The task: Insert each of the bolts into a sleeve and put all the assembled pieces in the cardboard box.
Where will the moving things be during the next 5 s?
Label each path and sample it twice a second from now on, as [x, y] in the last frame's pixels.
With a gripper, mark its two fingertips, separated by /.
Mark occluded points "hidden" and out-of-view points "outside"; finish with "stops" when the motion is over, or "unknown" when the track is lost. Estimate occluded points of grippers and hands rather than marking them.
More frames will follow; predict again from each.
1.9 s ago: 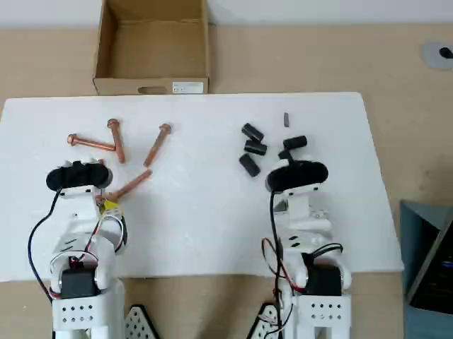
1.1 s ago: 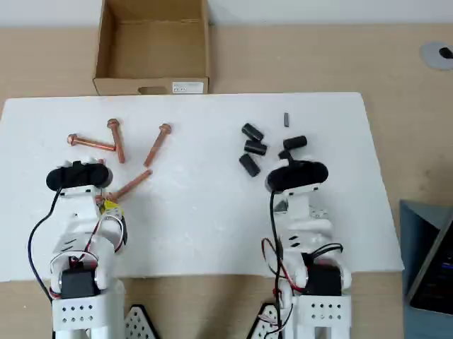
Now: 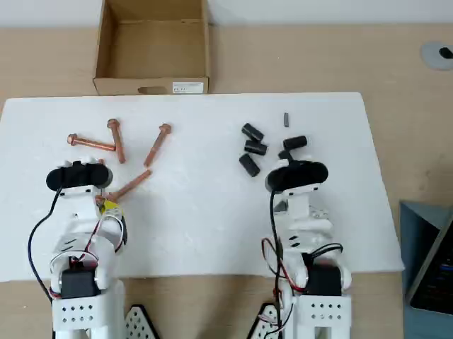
left gripper: [102, 201]/[107, 200] [102, 201]/[107, 200] [102, 199]/[107, 198] [102, 196]/[107, 195] [101, 193]/[107, 191] [94, 189]/[102, 187] [83, 183]/[93, 182] [78, 181]/[95, 179] [78, 181]/[100, 179] [78, 181]/[103, 179] [81, 178]/[106, 176]
right gripper: [285, 185]/[291, 184] [285, 185]/[291, 184] [286, 185]/[291, 184] [286, 184]/[292, 183] [286, 183]/[292, 182] [289, 176]/[296, 174] [292, 165]/[301, 162] [290, 159]/[307, 150] [285, 160]/[304, 151] [281, 162]/[298, 154] [285, 163]/[297, 156]

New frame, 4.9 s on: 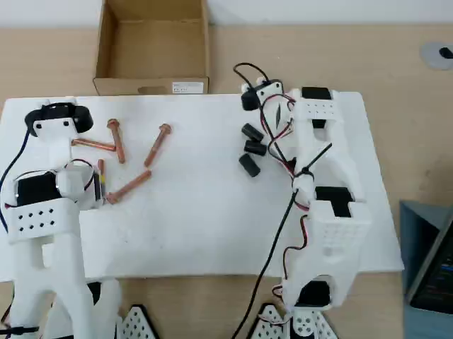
copper bolt: [157, 145] [157, 145] [157, 145] [157, 145] [157, 145] [157, 145] [154, 145] [147, 147] [138, 156] [138, 165] [148, 171]
black sleeve: [287, 160] hidden hidden hidden hidden hidden hidden hidden [345, 188] hidden hidden
left gripper: [78, 181]/[103, 179] [96, 169]/[120, 164] [114, 157]/[138, 150] [131, 144]/[156, 133] [143, 136]/[168, 120] [150, 134]/[173, 121] [150, 134]/[166, 131] [145, 133]/[157, 132] [135, 141]/[145, 142] [130, 153]/[140, 151] [136, 161]/[147, 156]
right gripper: [282, 162]/[293, 155] [299, 165]/[310, 159] [316, 167]/[328, 163] [329, 172]/[341, 169] [328, 177]/[340, 174] [328, 177]/[340, 174] [331, 179]/[344, 176] [338, 184]/[351, 180] [340, 189]/[354, 185] [309, 188]/[323, 184] [269, 193]/[283, 188]

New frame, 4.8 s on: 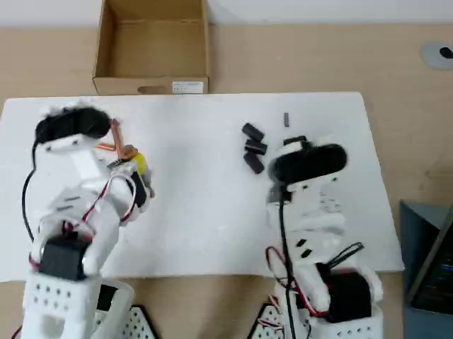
copper bolt: [139, 169] [161, 174] [183, 179] [182, 181] [181, 184] [185, 189] [193, 195] hidden hidden [238, 196] hidden
left gripper: [129, 159]/[139, 154] [147, 165]/[160, 159] [165, 172]/[180, 165] [163, 174]/[179, 167] [162, 176]/[178, 169] [166, 181]/[184, 174] [176, 186]/[197, 183] [179, 188]/[207, 191] [138, 177]/[154, 178] [106, 179]/[112, 177] [105, 195]/[111, 193]
right gripper: [287, 186]/[301, 183] [243, 202]/[257, 196] [200, 218]/[212, 209] [201, 218]/[213, 209] [202, 218]/[215, 209] [203, 218]/[215, 209] [203, 218]/[215, 209] [203, 218]/[215, 209] [219, 209]/[232, 200] [233, 185]/[246, 177] [227, 133]/[241, 127]

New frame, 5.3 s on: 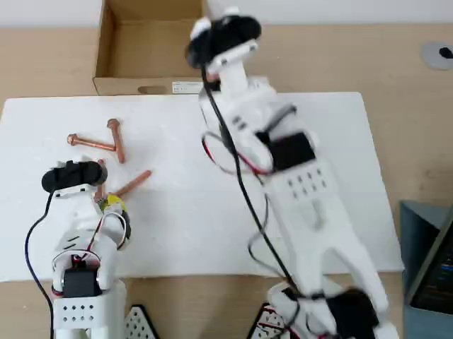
copper bolt: [219, 86] hidden hidden hidden hidden hidden hidden [186, 66] stops
black sleeve: [221, 90] hidden hidden hidden hidden hidden hidden [188, 74] stops
right gripper: [215, 93]/[228, 87] [188, 65]/[200, 59] [176, 59]/[186, 53] [180, 73]/[190, 68] [177, 64]/[195, 53] [197, 75]/[214, 64] [217, 85]/[233, 75] [241, 102]/[256, 92] [246, 125]/[261, 113] [247, 134]/[262, 121] [249, 139]/[263, 127]

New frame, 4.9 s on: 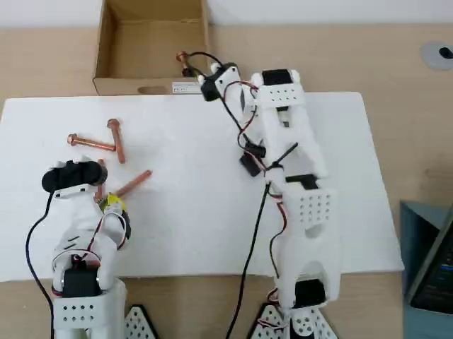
black sleeve: [253, 132] hidden hidden hidden hidden hidden hidden [306, 189] stops
black sleeve: [255, 149] [251, 163] stops
black sleeve: [250, 165] [232, 177] [229, 179] [236, 174] stops
left gripper: [105, 196]/[111, 194] [105, 196]/[111, 194] [105, 196]/[111, 194] [105, 196]/[111, 194] [101, 181]/[107, 179] [96, 166]/[103, 164] [95, 152]/[109, 148] [98, 137]/[122, 131] [101, 132]/[121, 125] [109, 134]/[126, 129] [113, 133]/[123, 131]
right gripper: [248, 139]/[263, 126] [253, 139]/[263, 131] [254, 118]/[264, 109] [268, 113]/[279, 105] [283, 138]/[295, 132] [298, 163]/[311, 159] [303, 179]/[316, 177] [299, 190]/[313, 187] stops

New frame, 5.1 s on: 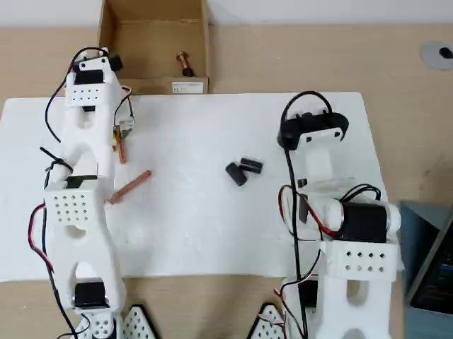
copper bolt: [119, 141] [113, 131] [121, 147] [130, 164] [137, 166] [154, 165] [162, 165] [172, 171] [179, 173] [181, 171] [187, 174]
black sleeve: [306, 188] [314, 182] hidden hidden hidden [221, 191] [211, 195] [205, 197] stops
left gripper: [114, 133]/[122, 131] [106, 121]/[115, 119] [115, 136]/[125, 135] [125, 150]/[135, 150] [126, 157]/[139, 154] [142, 158]/[157, 153] [149, 159]/[165, 154] [157, 163]/[174, 157] [165, 165]/[182, 159] [166, 162]/[183, 156] [172, 165]/[188, 160]
right gripper: [299, 189]/[313, 186] [308, 183]/[321, 180] [315, 188]/[329, 187] [323, 194]/[337, 194] [282, 193]/[297, 189] [234, 196]/[247, 189] [205, 200]/[217, 192] [199, 202]/[211, 193] stops

